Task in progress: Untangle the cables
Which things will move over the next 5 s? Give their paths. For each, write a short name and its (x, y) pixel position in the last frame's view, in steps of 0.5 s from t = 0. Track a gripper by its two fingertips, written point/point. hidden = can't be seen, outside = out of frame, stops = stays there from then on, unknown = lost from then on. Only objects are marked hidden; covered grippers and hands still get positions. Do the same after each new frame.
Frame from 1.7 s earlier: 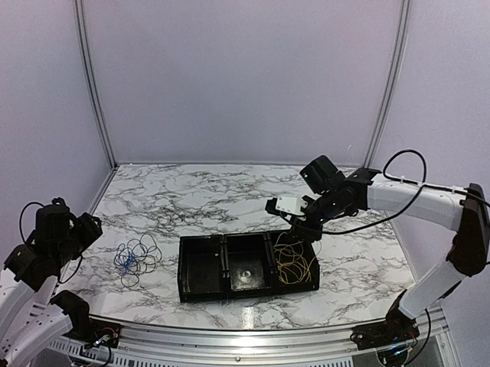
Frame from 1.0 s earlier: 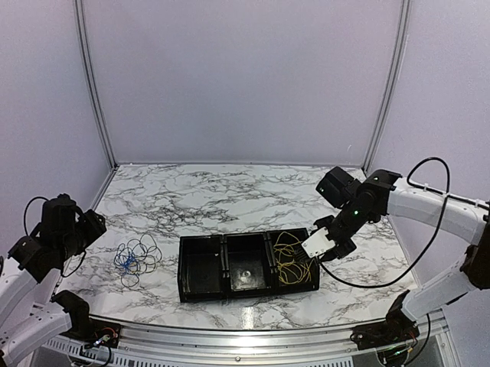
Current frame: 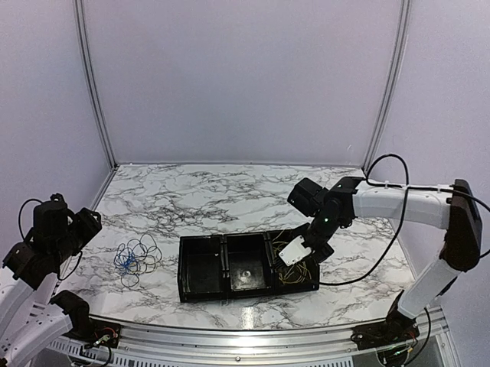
yellow cable: (138, 264) (138, 264) (138, 264) (138, 264) (138, 264) (138, 264) (138, 264) (138, 264) (130, 251) (113, 214) (114, 187)
black cable: (140, 255) (140, 255) (140, 255) (140, 255) (140, 255) (140, 255) (140, 255) (140, 255) (135, 248) (122, 226) (123, 202)
black cable: (137, 257) (137, 257) (137, 257) (137, 257) (137, 257) (137, 257) (137, 257) (137, 257) (133, 250) (123, 230) (126, 218)
blue cable: (128, 262) (128, 262) (128, 262) (128, 262) (128, 262) (128, 262) (128, 262) (128, 262) (127, 252) (127, 230) (138, 237)
robot's left gripper: (86, 228)/(99, 215) (86, 229)/(99, 215) (91, 231)/(107, 220) (95, 233)/(110, 221) (95, 233)/(109, 221) (96, 234)/(110, 222) (106, 250)/(117, 241) (106, 269)/(113, 262) (110, 266)/(110, 266) (95, 174)/(95, 174) (98, 157)/(98, 157)
robot's right gripper: (296, 263)/(296, 263) (290, 263)/(288, 261) (297, 233)/(292, 224) (289, 229)/(289, 224) (288, 230)/(288, 230) (287, 242)/(287, 242) (292, 224)/(291, 210) (292, 207)/(293, 190) (291, 208)/(292, 191) (274, 197)/(274, 180) (222, 158)/(226, 137)

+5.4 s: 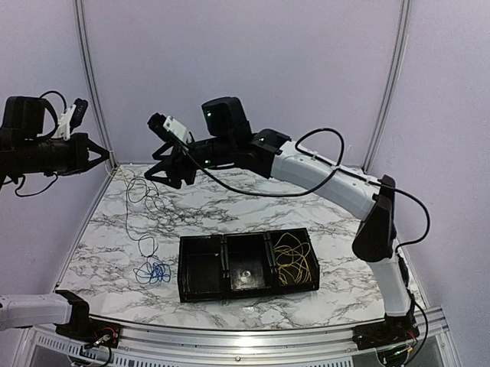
yellow cable: (129, 183) (135, 196) (139, 205) (137, 201) (137, 204) (136, 198) (137, 180) (182, 97) (212, 128) (265, 202) (283, 240)
black cable: (144, 195) (150, 210) (152, 222) (154, 219) (153, 219) (152, 217) (148, 231) (139, 248) (134, 243) (124, 248) (121, 251)
black cable: (141, 237) (147, 242) (152, 246) (152, 245) (152, 245) (153, 245) (151, 252) (149, 257) (149, 255) (155, 253) (155, 253)
robot's left gripper: (109, 155)/(109, 155) (123, 172)/(123, 172) (121, 177)/(124, 176) (111, 214)/(123, 210) (129, 215)/(140, 213) (149, 209)/(155, 209) (148, 223)/(149, 223) (143, 250)/(143, 250) (124, 232)/(137, 223) (107, 206)/(131, 192) (109, 210)/(135, 197)
robot's right gripper: (148, 175)/(156, 157) (126, 179)/(135, 163) (125, 182)/(125, 182) (125, 177)/(125, 177) (125, 176)/(125, 176) (125, 174)/(125, 174) (126, 158)/(126, 158) (150, 48)/(150, 48) (187, 88)/(187, 88) (250, 166)/(250, 166) (284, 210)/(284, 210)

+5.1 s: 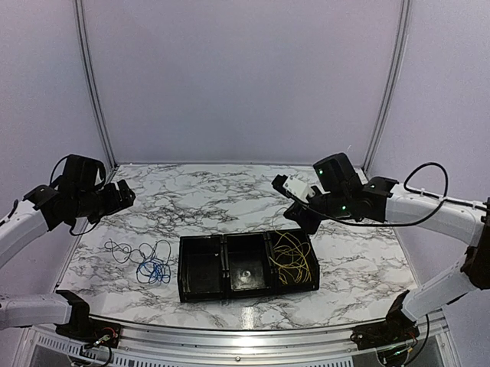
yellow cable: (285, 245) (291, 245) (287, 251) (282, 255) (287, 257) stops
black cable: (121, 252) (119, 256) (119, 256) (119, 256) (119, 256) (119, 256) (119, 256) (119, 256) (119, 256) (124, 223) (129, 190)
robot's left gripper: (108, 208)/(134, 195) (110, 209)/(135, 196) (110, 218)/(135, 205) (107, 224)/(131, 210) (111, 229)/(135, 214) (109, 225)/(134, 211) (110, 223)/(138, 215) (105, 238)/(133, 231) (101, 271)/(114, 255) (112, 271)/(115, 263) (111, 194)/(112, 194)
robot's right gripper: (286, 215)/(286, 214) (299, 214)/(299, 213) (288, 224)/(288, 224) (271, 238)/(271, 238) (286, 239)/(286, 238) (292, 235)/(297, 226) (291, 231)/(295, 220) (284, 224)/(287, 212) stops

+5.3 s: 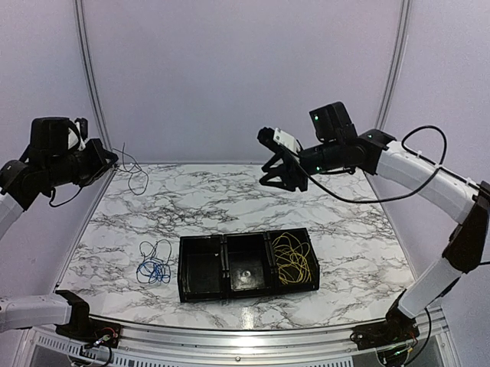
black cable: (132, 170) (151, 181) (170, 192) (182, 200) (186, 203) (188, 199) (182, 184) (186, 165) (211, 142) (241, 189) (262, 235)
robot's left gripper: (117, 158)/(117, 158) (154, 173)/(154, 173) (171, 178)/(171, 178) (170, 178)/(170, 178) (174, 183)/(174, 183) (178, 187)/(178, 187) (167, 175)/(173, 173) (176, 166)/(182, 163) (163, 207)/(168, 204) (146, 208)/(152, 205) (137, 209)/(145, 206)
robot's right gripper: (260, 183)/(263, 171) (194, 159)/(198, 146) (171, 182)/(175, 166) (171, 181)/(175, 164) (179, 179)/(180, 161) (180, 176)/(180, 167) (181, 175)/(181, 174) (185, 156)/(185, 156) (220, 113)/(220, 113) (252, 175)/(252, 175) (264, 213)/(265, 213)

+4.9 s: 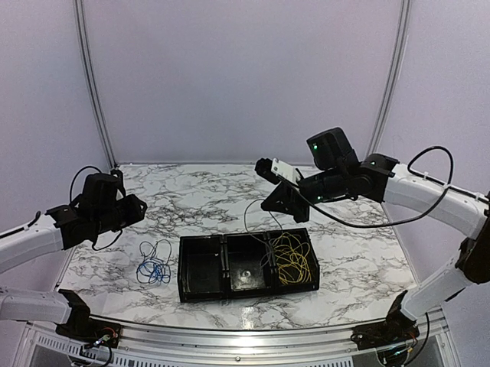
black cable: (264, 232) (257, 245) (248, 261) (237, 262) (225, 262) (240, 262) (245, 265) (248, 267) stops
robot's left gripper: (138, 209)/(146, 205) (134, 215)/(141, 212) (122, 220)/(130, 215) (121, 223)/(129, 218) (121, 225)/(129, 220) (122, 228)/(130, 223) (123, 230)/(132, 224) (125, 232)/(134, 226) (136, 240)/(146, 235) (160, 228)/(173, 226) (150, 239)/(162, 244)
robot's right gripper: (263, 207)/(263, 207) (263, 221)/(263, 221) (238, 239)/(238, 238) (226, 243)/(226, 243) (210, 247)/(210, 247) (237, 246)/(237, 246) (252, 253)/(252, 253) (251, 246)/(253, 234) (248, 234)/(250, 215) stops

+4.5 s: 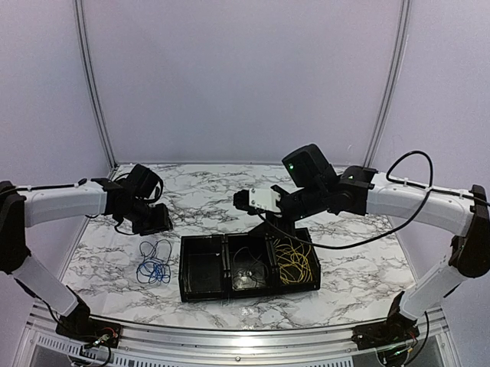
black cable: (155, 252) (155, 252) (157, 250) (157, 239) (148, 220) (145, 219) (143, 216) (141, 201) (143, 180) (215, 203) (241, 228)
robot's left gripper: (159, 230)/(172, 227) (150, 239)/(163, 243) (164, 238)/(167, 240) (153, 219)/(153, 219) (144, 199)/(144, 199) (138, 201)/(138, 201) (127, 211)/(137, 210) (131, 233)/(143, 231) (134, 250)/(148, 247) (127, 250)/(153, 245) (125, 225)/(152, 221)
robot's right gripper: (249, 234)/(249, 215) (251, 236)/(250, 215) (252, 238)/(250, 216) (238, 225)/(238, 206) (170, 220)/(175, 198) (151, 214)/(158, 201) (143, 205)/(143, 205) (142, 198)/(143, 197) (152, 169)/(152, 168) (229, 186)/(229, 186) (254, 229)/(255, 229)

